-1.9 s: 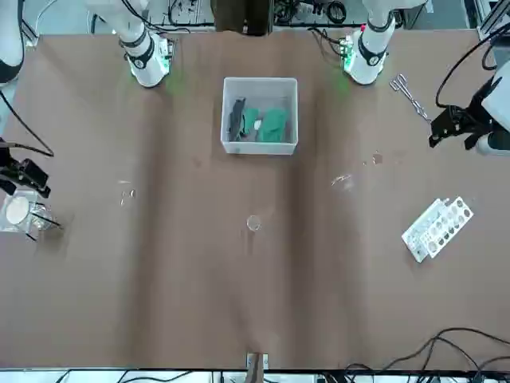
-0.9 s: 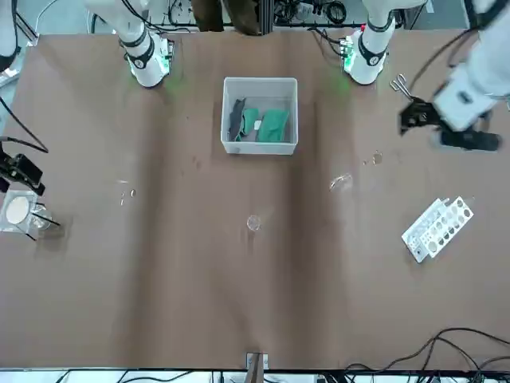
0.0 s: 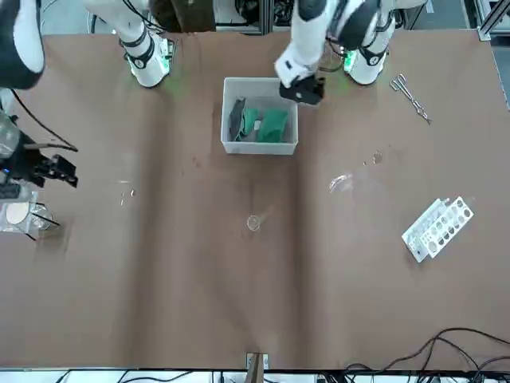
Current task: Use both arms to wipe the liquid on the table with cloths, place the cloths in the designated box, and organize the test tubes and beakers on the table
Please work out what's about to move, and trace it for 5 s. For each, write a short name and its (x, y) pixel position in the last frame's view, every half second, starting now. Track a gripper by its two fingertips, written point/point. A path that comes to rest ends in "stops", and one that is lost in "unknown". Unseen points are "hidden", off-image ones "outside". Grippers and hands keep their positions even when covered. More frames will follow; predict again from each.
green cloth: (273, 126) (273, 126) (273, 126) hidden hidden hidden (283, 140) (316, 173) (327, 183) (324, 185) (323, 183)
left gripper: (75, 184)/(42, 185) (131, 192)/(104, 195) (168, 189)/(143, 191) (171, 189)/(147, 191) (173, 189)/(150, 191) (176, 188)/(153, 191) (206, 175)/(182, 176) (236, 144)/(218, 144) (248, 135)/(232, 134) (253, 137)/(237, 134) (251, 138)/(241, 136)
right gripper: (285, 97)/(307, 102) (268, 117)/(288, 120) (265, 132)/(284, 133) (267, 133)/(282, 134) (269, 134)/(280, 135) (271, 136)/(278, 136) (281, 137)/(287, 138) (319, 171)/(323, 173) (328, 182)/(332, 185) (323, 185)/(327, 189) (319, 187)/(323, 190)

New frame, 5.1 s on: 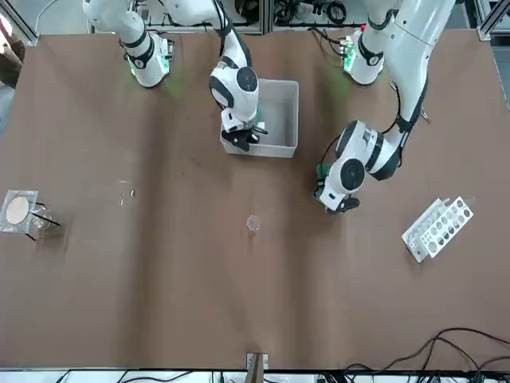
green cloth: (324, 182) (343, 168) (371, 152) (393, 150) (397, 162) (364, 195) (328, 223) (311, 187) (284, 141) (289, 126) (284, 128)
grey and green cloth: (245, 123) hidden (240, 141) (195, 170) (162, 191) (138, 198) (117, 200) (128, 191) (151, 169) (145, 173) (120, 182)
left gripper: (250, 138)/(241, 136) (249, 141)/(243, 140) (240, 147)/(235, 146) (191, 171)/(187, 174) (156, 190)/(153, 194) (129, 197)/(128, 201) (105, 203)/(105, 207) (120, 195)/(120, 199) (140, 176)/(142, 181) (134, 180)/(135, 184) (107, 187)/(108, 192)
right gripper: (320, 187)/(324, 190) (339, 175)/(342, 179) (367, 159)/(370, 163) (389, 158)/(393, 162) (393, 169)/(396, 173) (360, 198)/(364, 202) (324, 223)/(328, 227) (308, 184)/(312, 188) (284, 138)/(289, 140) (288, 123)/(293, 125) (280, 124)/(293, 128)

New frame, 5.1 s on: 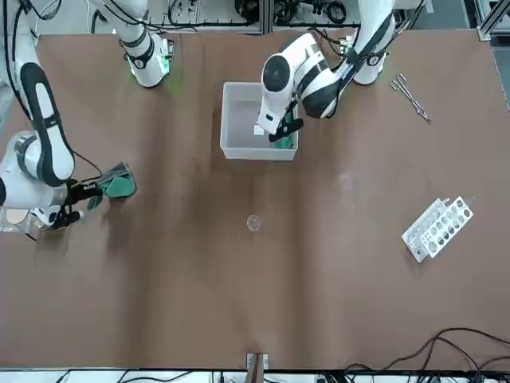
grey and green cloth: (115, 184) (118, 183) (122, 181) (125, 180) (126, 180) (131, 176) (147, 168) (170, 157) (197, 133) (224, 109) (248, 110)
left gripper: (101, 188)/(102, 193) (106, 188)/(107, 193) (111, 187)/(113, 192) (117, 187)/(119, 192) (124, 188)/(126, 193) (134, 184)/(137, 189) (152, 175)/(154, 180) (174, 161)/(176, 166) (202, 133)/(204, 139) (230, 106)/(231, 112) (254, 101)/(254, 111)
right gripper: (278, 124)/(292, 130) (278, 152)/(294, 159) (278, 180)/(295, 189) (277, 204)/(295, 213) (269, 208)/(286, 218) (264, 211)/(281, 220) (263, 210)/(280, 220) (263, 209)/(277, 218) (265, 209)/(275, 216) (266, 210)/(273, 215) (266, 210)/(271, 215)

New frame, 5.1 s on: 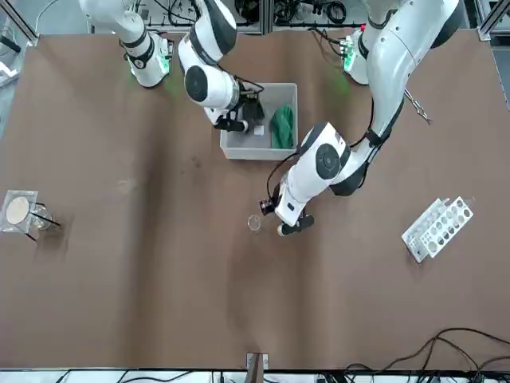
small glass beaker: (253, 223) (252, 225) (252, 227) (252, 227) (252, 227) (252, 227) (252, 225) (251, 223) (251, 222) (240, 235) (206, 252)
clear glass test tube: (262, 216) (262, 216) (277, 217) (320, 219) (376, 218) (441, 207) (448, 204) (456, 202) (464, 199) (461, 202) (457, 205)
left gripper: (258, 101)/(258, 113) (240, 137)/(232, 152) (226, 179)/(215, 197) (233, 195)/(224, 221) (243, 201)/(240, 232) (244, 212)/(241, 242) (249, 214)/(248, 237) (255, 215)/(254, 233) (261, 217)/(260, 228) (249, 231)/(247, 243) (216, 248)/(213, 261)
right gripper: (265, 210)/(271, 215) (266, 208)/(271, 213) (280, 207)/(286, 210) (321, 210)/(327, 214) (376, 212)/(381, 216) (441, 199)/(447, 204) (451, 196)/(456, 201) (461, 193)/(466, 197) (471, 190)/(475, 194) (470, 195)/(474, 198) (465, 197)/(470, 201)

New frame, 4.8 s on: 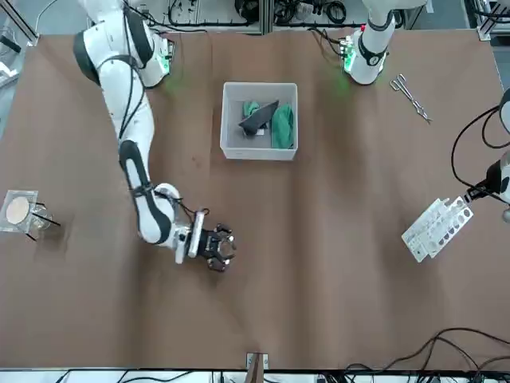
small glass beaker: (226, 248) (175, 259) (118, 245) (65, 222) (34, 206) (17, 198) (12, 198) stops
left gripper: (235, 244)/(233, 257) (186, 254)/(184, 266) (132, 240)/(130, 252) (81, 218)/(79, 229) (50, 205)/(48, 215) (32, 200)/(29, 210) (26, 200)/(23, 210) (28, 197)/(23, 210) (27, 191)/(20, 208) (25, 183)/(14, 206) (23, 175)/(9, 203)
right gripper: (466, 197)/(470, 200) (464, 198)/(469, 203) (467, 198)/(487, 198) (461, 176)/(494, 176) (450, 157)/(487, 157) (441, 148)/(477, 148) (437, 145)/(472, 145) stops

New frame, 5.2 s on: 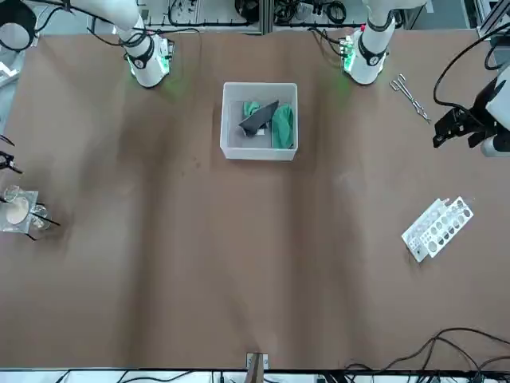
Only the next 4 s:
left gripper: (22, 172)/(6, 202) (10, 166)/(0, 197) (18, 183)/(7, 219) (72, 227)/(62, 268) (70, 217)/(52, 248) (68, 207)/(43, 228) (65, 196)/(34, 208) (62, 179)/(29, 188) (60, 169)/(26, 176)

